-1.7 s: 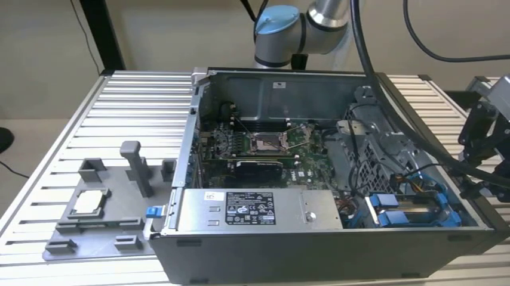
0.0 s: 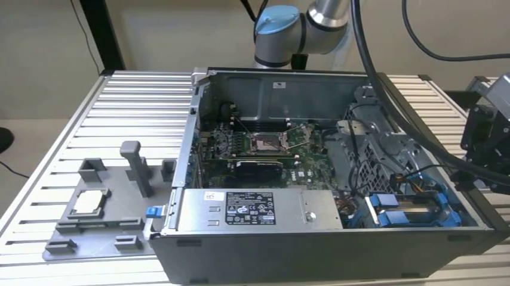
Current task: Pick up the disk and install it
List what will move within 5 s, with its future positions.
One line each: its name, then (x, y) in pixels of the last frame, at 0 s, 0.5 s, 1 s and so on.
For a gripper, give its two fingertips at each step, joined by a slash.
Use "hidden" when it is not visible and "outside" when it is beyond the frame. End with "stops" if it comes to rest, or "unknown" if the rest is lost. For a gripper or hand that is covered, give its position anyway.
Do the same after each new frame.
gripper: (450, 152)/(486, 207) (452, 158)/(481, 202) (459, 183)/(459, 183) (460, 183)/(460, 183) (466, 177)/(466, 177) (467, 177)/(467, 177) (465, 180)/(465, 180) (462, 150)/(489, 205) (462, 153)/(488, 208) (461, 151)/(487, 206) (464, 147)/(489, 202)

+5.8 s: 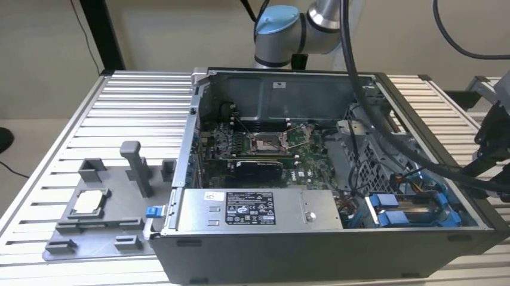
gripper: (467, 152)/(491, 210) (464, 153)/(488, 211) (464, 153)/(487, 211) (464, 153)/(487, 211) (463, 153)/(485, 210) (463, 153)/(485, 210) (463, 153)/(486, 210) (463, 153)/(485, 210) (459, 153)/(481, 211) (449, 153)/(470, 211) (444, 151)/(464, 209)

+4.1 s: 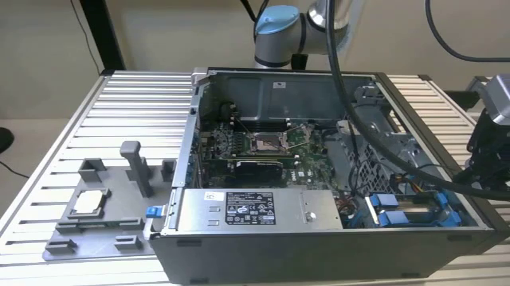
black drive cable: (425, 170) (421, 169) (418, 167) (414, 167) (411, 166) (411, 165) (412, 166) (415, 168) (417, 169) stops
gripper: (458, 153)/(480, 211) (448, 153)/(468, 211) (442, 151)/(461, 208) (434, 179)/(434, 179) (428, 178)/(428, 178) (428, 175)/(428, 175) (431, 146)/(447, 204) (437, 150)/(453, 209) (440, 152)/(455, 211) (442, 153)/(456, 212) (445, 153)/(457, 212)

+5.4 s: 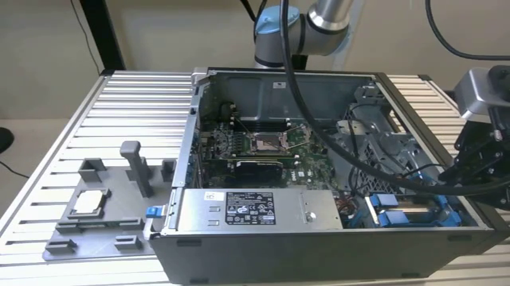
black drive cable: (422, 170) (423, 170) (424, 170) (424, 170) (425, 171) (423, 171) (420, 170) (416, 169) (411, 168) (403, 168) (400, 168)
gripper: (448, 152)/(460, 211) (454, 151)/(465, 210) (460, 151)/(471, 209) (460, 153)/(471, 211) (459, 154)/(469, 212) (457, 185)/(457, 185) (457, 185)/(457, 185) (450, 185)/(450, 185) (434, 184)/(434, 184) (422, 184)/(422, 184) (413, 186)/(413, 186)

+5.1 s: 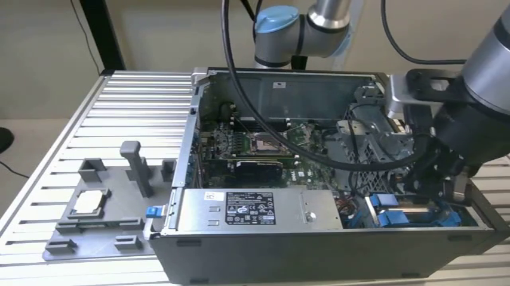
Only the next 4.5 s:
black drive cable: (399, 168) (397, 169) (395, 170) (395, 171) (396, 173) (396, 174) stops

